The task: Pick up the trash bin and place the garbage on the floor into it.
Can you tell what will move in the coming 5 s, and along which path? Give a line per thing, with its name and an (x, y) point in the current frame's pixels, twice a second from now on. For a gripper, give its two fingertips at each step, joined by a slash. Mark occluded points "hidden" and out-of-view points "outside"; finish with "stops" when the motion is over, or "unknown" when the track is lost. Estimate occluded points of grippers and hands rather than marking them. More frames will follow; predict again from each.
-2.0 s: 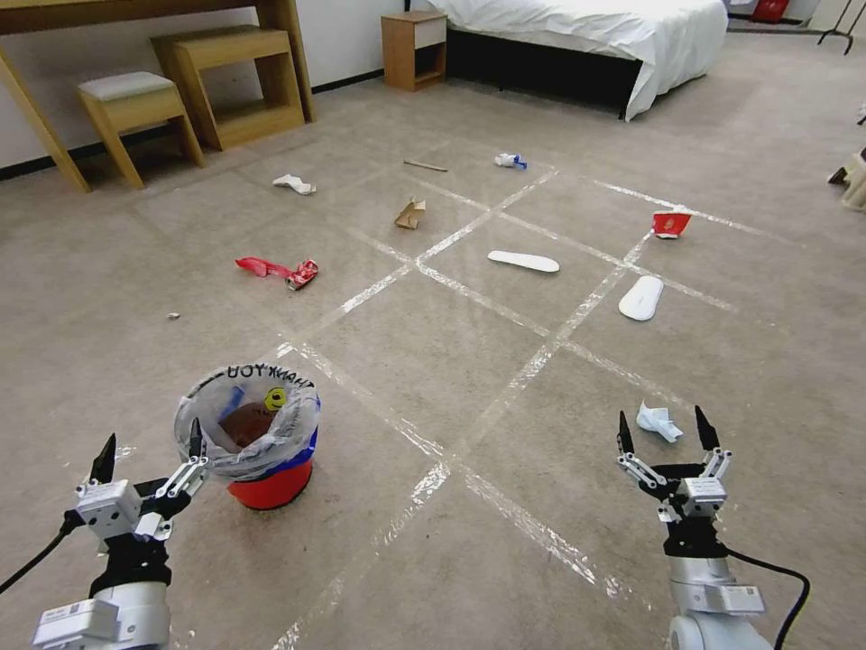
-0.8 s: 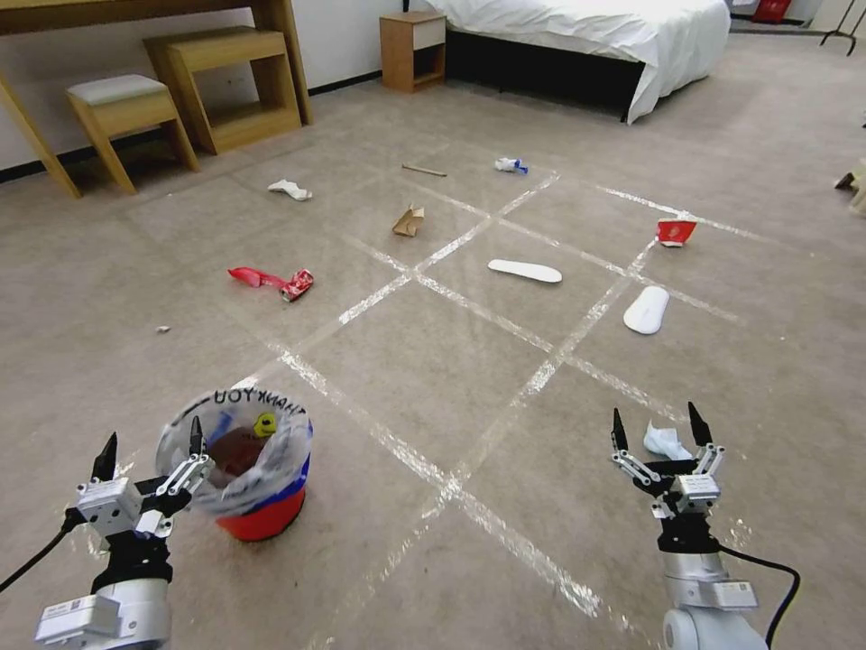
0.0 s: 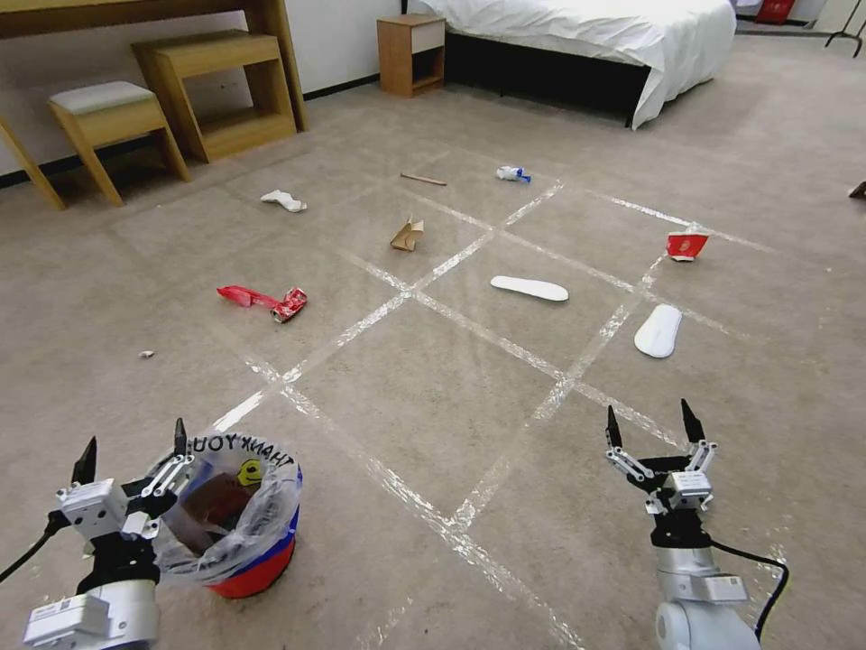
robot's left gripper: (100, 446)/(185, 424) (50, 498)/(146, 466) (89, 501)/(170, 469) (133, 483)/(199, 449) (104, 509)/(172, 472) (101, 528)/(169, 489) (106, 539)/(171, 499) (124, 554)/(183, 513) (127, 567)/(180, 530) (147, 564)/(168, 550) (155, 557)/(155, 557)
robot's right gripper: (684, 405)/(611, 411) (691, 396)/(618, 401) (692, 390)/(617, 398) (690, 391)/(615, 398) (686, 391)/(612, 398) (686, 389)/(612, 396) (683, 390)/(610, 398) (680, 389)/(607, 397) (677, 386)/(604, 393) stops

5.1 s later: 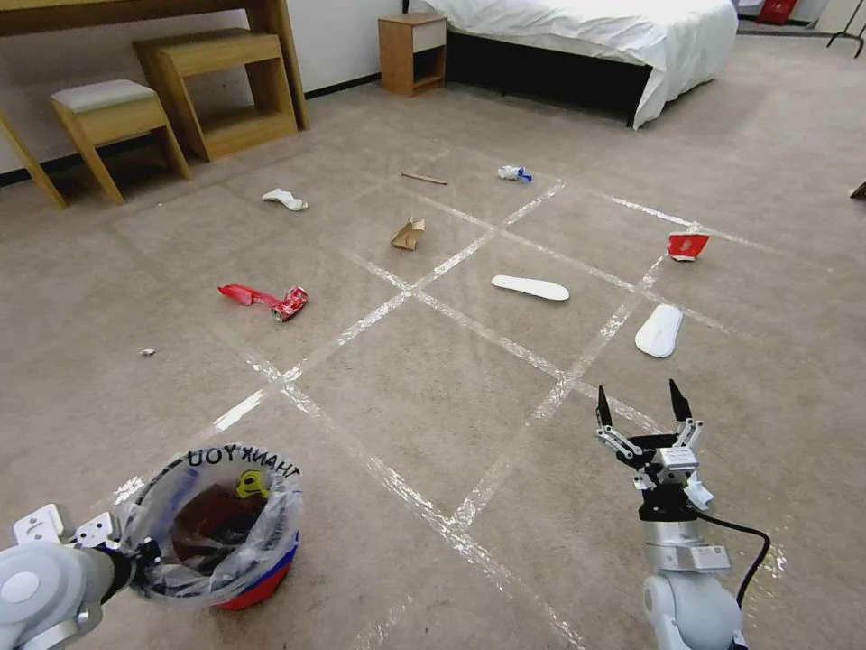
red trash bin with plastic liner: (215, 525) (229, 508) (224, 487) (221, 499) (224, 502) (224, 503) (223, 501) stops
white slipper: (530, 288) (530, 288) (530, 288) (530, 288) (530, 288) (530, 291) (533, 303) (539, 320) (545, 339) (556, 371) (568, 410)
robot's left gripper: (154, 557)/(155, 557) (173, 549)/(174, 549) (163, 529)/(164, 529) (165, 546)/(166, 545) (176, 555)/(177, 554) (172, 553)/(172, 553) (169, 554)/(170, 553) (174, 548)/(174, 548) stops
robot's right gripper: (671, 385)/(601, 391) (678, 379)/(607, 385) (689, 379)/(615, 384) (697, 383)/(620, 388) (707, 403)/(626, 409) (701, 399)/(619, 408) (696, 396)/(616, 405) (690, 393)/(611, 402) stops

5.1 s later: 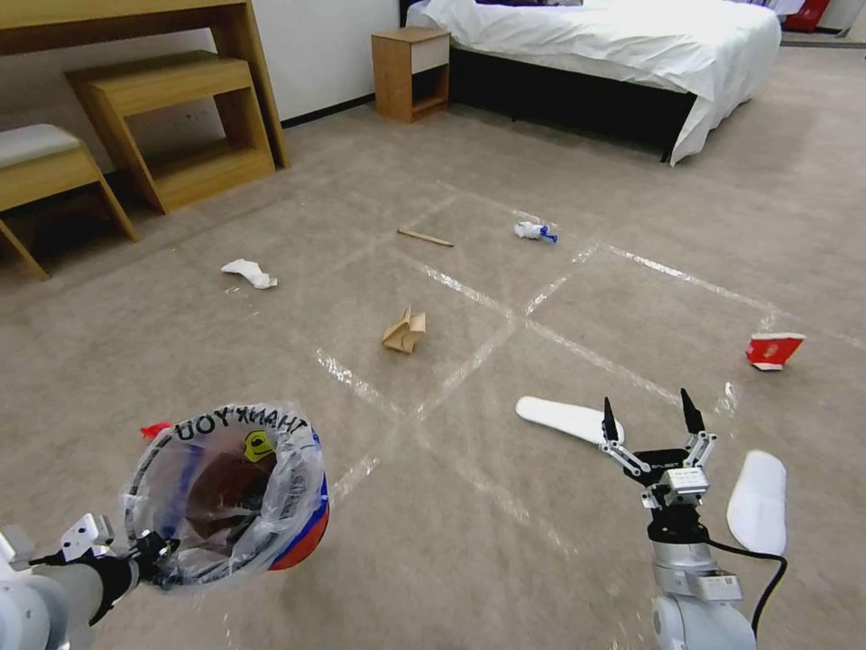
white slipper: (571, 421) (585, 469) (586, 474) (587, 477) (587, 477) (587, 477) (587, 477) (590, 486) stops
robot's right gripper: (685, 394)/(608, 402) (681, 393)/(605, 402) (685, 392)/(609, 399) (697, 387)/(619, 395) (706, 371)/(628, 382) (721, 358)/(642, 368) (728, 362)/(646, 370) (723, 367)/(641, 376) (725, 367)/(643, 376) (737, 338)/(661, 355) (655, 376)/(619, 422)

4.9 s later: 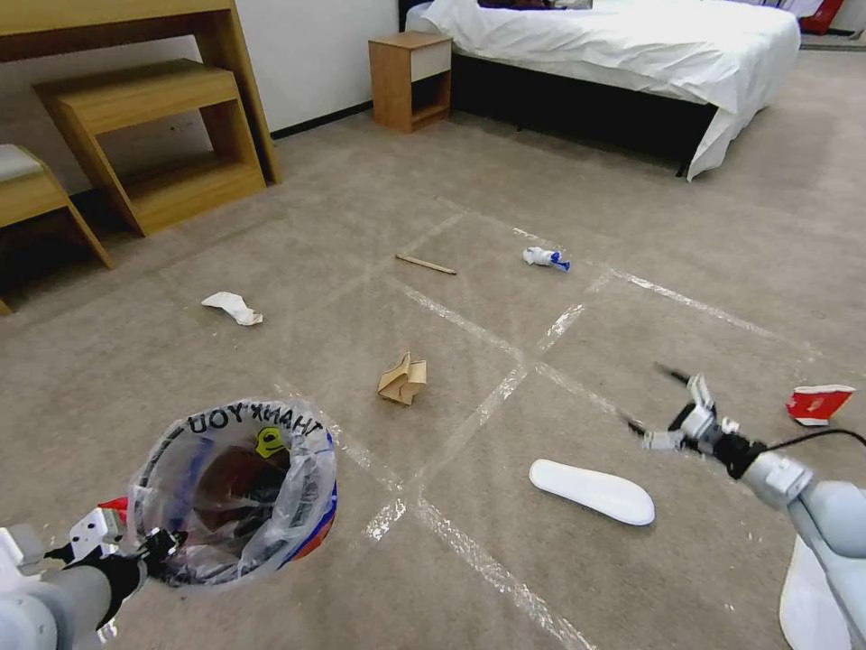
robot's right gripper: (660, 362)/(621, 408) (642, 432)/(630, 485) (629, 461)/(623, 513) (601, 471)/(596, 522) (572, 467)/(565, 515) (577, 450)/(567, 495) (579, 470)/(570, 516) (582, 479)/(572, 525) (596, 470)/(585, 514) (591, 467)/(579, 510) (586, 463)/(574, 505)

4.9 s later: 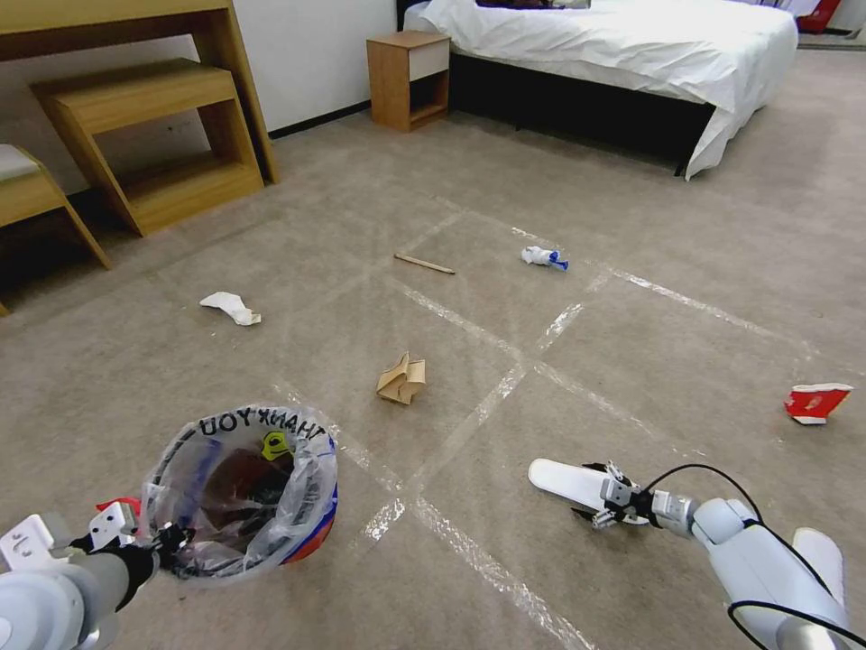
red trash bin with plastic liner: (241, 493) (246, 493) (245, 492) (242, 489) (240, 483) (238, 483) (237, 482) (243, 470) (261, 450) (280, 452) (293, 458)
white slipper: (591, 492) (591, 492) (590, 490) (590, 487) (587, 477) (586, 479) (592, 452) (593, 363) (500, 317) (379, 357) (290, 382)
robot's left gripper: (192, 535)/(192, 534) (198, 534)/(198, 534) (199, 532)/(199, 532) (196, 529)/(196, 528) (193, 522)/(194, 522) (192, 521)/(193, 521) (191, 521)/(191, 521) (197, 510)/(197, 510) (216, 485)/(216, 484) (253, 482)/(253, 482) (250, 494)/(250, 493)
robot's right gripper: (588, 467)/(576, 510) (583, 458)/(571, 500) (578, 453)/(565, 494) (571, 457)/(561, 489) (567, 462)/(564, 472) (565, 468)/(565, 468) (572, 447)/(572, 447) (590, 337)/(590, 337) (504, 268)/(504, 268) (387, 312)/(387, 312) (252, 357)/(252, 358)

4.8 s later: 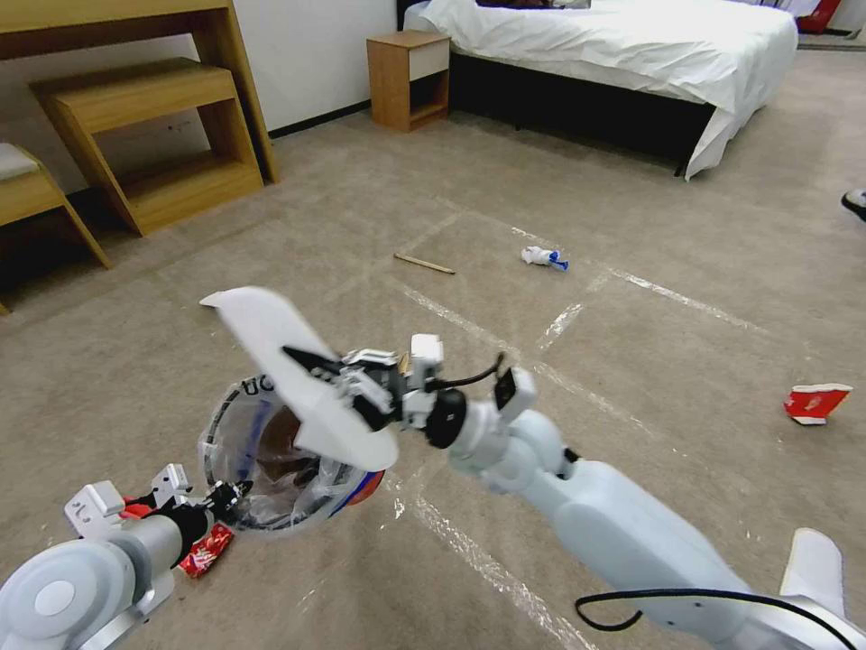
red trash bin with plastic liner: (291, 454) (295, 465) (300, 476) (303, 482) (304, 483) (303, 481) (301, 479) (296, 474) (286, 468) (265, 469) (212, 492)
white slipper: (307, 381) (263, 384) (219, 387) (207, 392) (215, 397) (253, 450) (278, 478) (274, 469) (264, 463) (243, 463) (186, 485)
robot's left gripper: (251, 486)/(251, 485) (252, 499)/(252, 499) (256, 504)/(257, 504) (256, 513)/(256, 513) (258, 512)/(258, 512) (258, 510)/(258, 510) (257, 509)/(257, 509) (252, 508)/(252, 508) (245, 505)/(246, 505) (227, 501)/(227, 501) (173, 525)/(174, 524)
robot's right gripper: (299, 347)/(299, 347) (203, 366)/(202, 366) (173, 373)/(173, 373) (184, 359)/(184, 359) (194, 371)/(193, 371) (202, 371)/(196, 384) (211, 350)/(187, 400) (256, 253)/(217, 314) (507, 184)/(461, 221) (643, 250)/(580, 271) (644, 333)/(578, 342)

